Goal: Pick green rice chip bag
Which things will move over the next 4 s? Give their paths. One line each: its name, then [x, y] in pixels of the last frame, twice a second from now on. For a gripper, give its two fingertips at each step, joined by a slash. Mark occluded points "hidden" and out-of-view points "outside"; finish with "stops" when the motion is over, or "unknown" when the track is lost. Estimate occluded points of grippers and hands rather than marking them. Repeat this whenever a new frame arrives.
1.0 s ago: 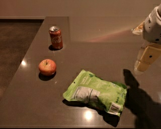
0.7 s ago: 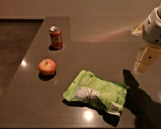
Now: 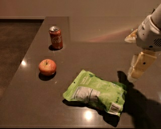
green rice chip bag: [97, 92] [97, 92] [97, 92] [97, 92] [97, 92] [97, 92] [96, 91] [103, 80] [110, 59]
robot gripper: [125, 40]/[131, 81] [115, 48]/[123, 90] [107, 56]/[116, 99] [105, 61]/[113, 104] [103, 65]/[110, 109] [100, 70]/[107, 111] [98, 77]/[103, 107] [108, 70]/[108, 88] [117, 52]/[116, 64]

